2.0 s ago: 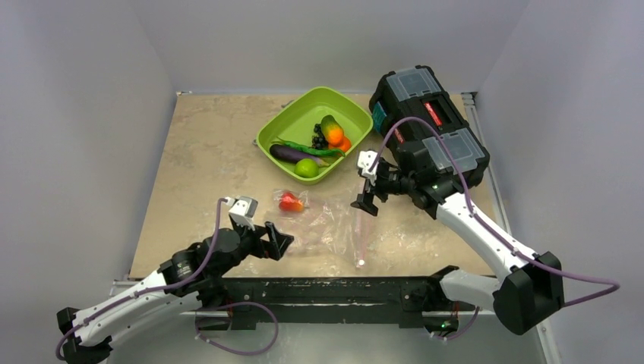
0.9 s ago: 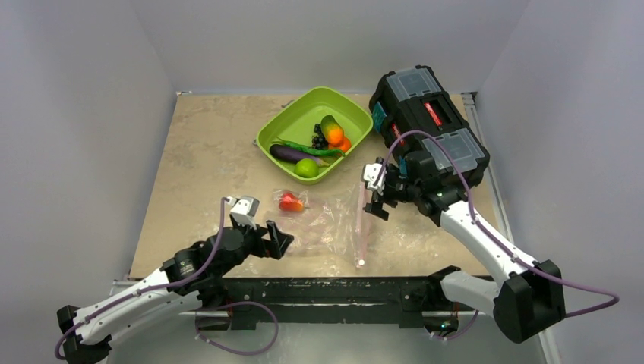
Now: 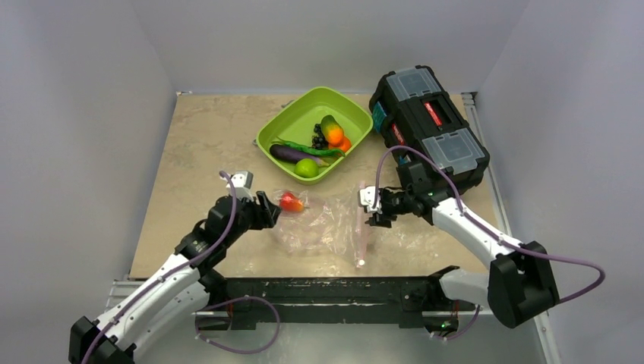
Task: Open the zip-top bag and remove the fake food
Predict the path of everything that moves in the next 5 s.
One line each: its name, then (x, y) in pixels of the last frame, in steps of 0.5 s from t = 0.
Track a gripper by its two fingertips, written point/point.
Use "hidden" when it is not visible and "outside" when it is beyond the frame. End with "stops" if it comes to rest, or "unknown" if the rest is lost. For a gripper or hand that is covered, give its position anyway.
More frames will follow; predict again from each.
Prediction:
clear zip-top bag: (322, 226) (321, 226) (321, 225) (321, 226) (320, 226) (319, 224) (312, 221) (312, 219) stops
red fake pear: (292, 203) (292, 203) (292, 203) (293, 202) (298, 202) (300, 201) (293, 200) (290, 196) (288, 192) stops
robot's left gripper: (266, 207)/(280, 208) (271, 197)/(278, 196) (277, 201)/(279, 200) (280, 200)/(280, 199) (290, 206)/(290, 206) (306, 211)/(307, 211) (293, 204)/(303, 204) (287, 209)/(302, 207) (290, 204)/(305, 199) (284, 202)/(299, 196) (272, 200)/(292, 194)
robot's right gripper: (365, 222)/(363, 207) (362, 223)/(360, 208) (362, 224)/(360, 208) (361, 226)/(359, 211) (355, 229)/(353, 213) (353, 225)/(352, 208) (344, 216)/(343, 199) (344, 218)/(344, 201) (341, 215)/(341, 199) stops

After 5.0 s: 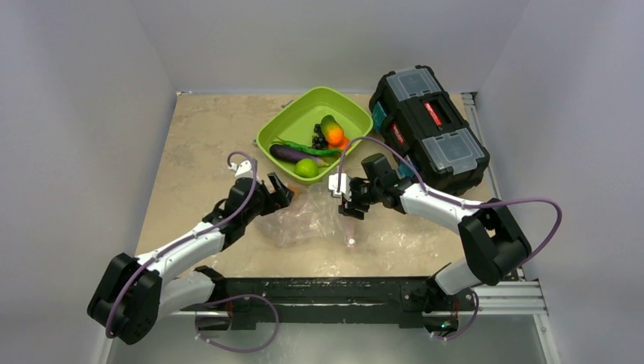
clear zip-top bag: (309, 215) (309, 215) (312, 214) (316, 215) (321, 220) (327, 226) (328, 228) (319, 226) (312, 225) (308, 223) (310, 218)
red fake pear: (285, 192) (287, 193) (291, 190) (299, 191) (307, 200) (314, 210) (314, 213) (304, 212) (297, 211) (295, 209) (300, 204)
robot's left gripper: (271, 199)/(292, 192) (270, 198)/(286, 191) (281, 198)/(290, 195) (291, 201)/(297, 199) (308, 214)/(308, 214) (314, 219)/(314, 219) (313, 223)/(319, 220) (292, 210)/(305, 208) (283, 215)/(296, 214) (284, 212)/(289, 212) (291, 198)/(304, 197)
robot's right gripper: (341, 214)/(342, 198) (341, 214)/(342, 198) (340, 216)/(341, 200) (340, 217)/(340, 201) (337, 220)/(337, 204) (337, 205)/(338, 199) (339, 208)/(341, 203) (339, 208)/(341, 203) (333, 211)/(334, 205) (327, 210)/(329, 205) (326, 207)/(329, 203)

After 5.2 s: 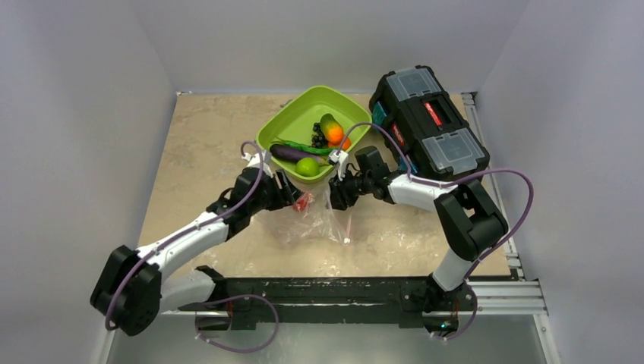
clear zip-top bag: (311, 215) (311, 213) (309, 214) (305, 215) (302, 215) (302, 216) (302, 219) (302, 228) (296, 232) (298, 234) (300, 236)
red fake pear: (302, 202) (304, 194) (301, 195) (297, 198) (294, 199) (296, 198) (307, 207) (310, 217) (311, 223) (316, 225) (322, 226)
robot's left gripper: (288, 196)/(301, 193) (293, 196)/(300, 192) (284, 193)/(296, 187) (274, 191)/(281, 189) (281, 189)/(286, 188) (287, 188)/(290, 188) (299, 192)/(301, 192) (300, 212)/(301, 211) (308, 216)/(308, 216) (313, 217)/(313, 217) (297, 212)/(298, 212)
robot's right gripper: (326, 207)/(329, 203) (327, 208)/(330, 204) (327, 208)/(330, 204) (327, 208)/(330, 204) (327, 208)/(330, 204) (327, 209)/(330, 205) (325, 213)/(330, 205) (322, 222)/(325, 210) (318, 236)/(320, 218) (318, 238)/(319, 224) (326, 235)/(324, 220)

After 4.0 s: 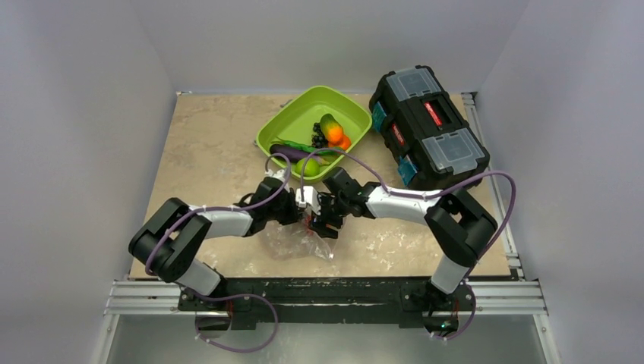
clear zip-top bag: (296, 232) (298, 234) (301, 236) (303, 236) (306, 231) (308, 226) (312, 222) (318, 217) stops
red fake pear: (311, 223) (316, 225) (322, 226) (326, 226) (331, 219) (336, 213) (344, 207) (354, 205) (360, 203) (354, 172) (320, 139)
robot's left gripper: (309, 216)/(309, 216) (312, 217)/(312, 217) (297, 212)/(298, 212) (293, 212)/(308, 221) (299, 236)/(303, 239) (289, 231)/(290, 232) (288, 226)/(289, 226) (287, 222)/(288, 223) (285, 220)/(303, 233) (280, 219)/(302, 232) (256, 215)/(282, 223)
robot's right gripper: (319, 236)/(320, 218) (318, 238)/(319, 224) (327, 235)/(325, 220) (332, 237)/(328, 223) (336, 237)/(331, 224) (342, 231)/(337, 219) (351, 215)/(348, 201) (357, 216)/(353, 203) (364, 215)/(360, 202) (358, 194)/(356, 180) (325, 152)/(330, 139)

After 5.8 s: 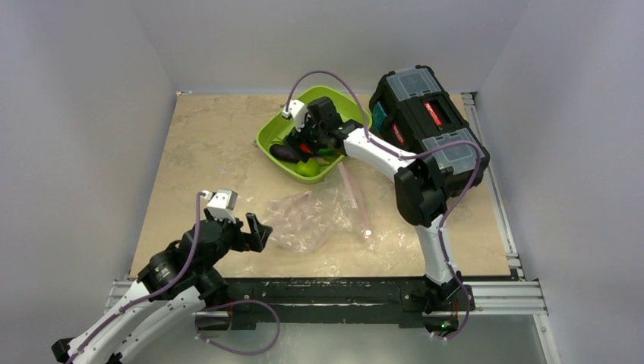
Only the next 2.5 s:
red fake pear: (304, 145) (302, 122) stops
robot's left gripper: (244, 223)/(271, 228) (239, 219)/(265, 224) (224, 193)/(255, 200) (221, 175)/(253, 182) (220, 182)/(251, 191) (220, 185)/(251, 194)
robot's right gripper: (295, 153)/(309, 134) (304, 140)/(321, 115) (383, 137)/(409, 113) (415, 145)/(448, 130) (422, 143)/(456, 134) (423, 141)/(458, 131)

